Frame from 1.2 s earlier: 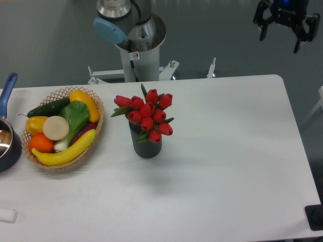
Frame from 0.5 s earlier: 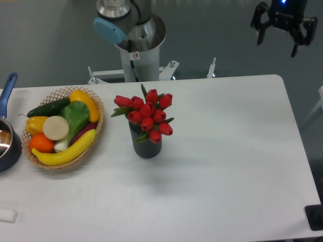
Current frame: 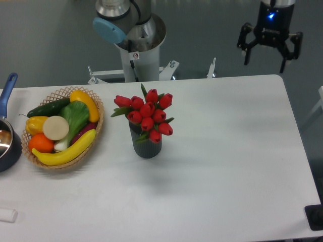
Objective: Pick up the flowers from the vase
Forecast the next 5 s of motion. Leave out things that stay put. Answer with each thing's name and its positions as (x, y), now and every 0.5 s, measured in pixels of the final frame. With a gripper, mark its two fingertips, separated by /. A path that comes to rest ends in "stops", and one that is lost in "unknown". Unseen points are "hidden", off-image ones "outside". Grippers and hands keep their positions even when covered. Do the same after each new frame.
bouquet of red tulips: (146, 115) (146, 115) (146, 115) (146, 115) (146, 115) (146, 115) (146, 115) (145, 115) (143, 115) (144, 110) (148, 104)
gripper: (278, 71)/(246, 64) (253, 83)/(223, 75) (225, 98)/(196, 86) (201, 102)/(174, 88) (179, 108)/(154, 91) (170, 112)/(147, 94) (164, 122)/(142, 104) (161, 125)/(140, 106) (154, 122)/(143, 113) (156, 120)/(146, 112) (157, 113)/(145, 105)

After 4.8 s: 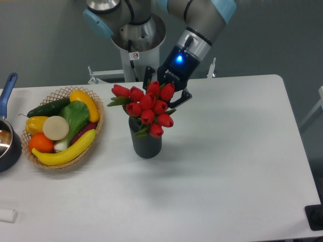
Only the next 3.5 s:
bouquet of red tulips: (145, 107) (153, 96) (167, 84) (183, 71) (205, 63) (243, 73) (270, 93) (275, 101)
gripper: (156, 116)/(144, 107) (162, 107)/(149, 98) (174, 94)/(160, 86) (186, 83)/(170, 75) (204, 75)/(188, 67) (245, 86)/(228, 80) (270, 104)/(254, 99) (271, 110)/(255, 106)

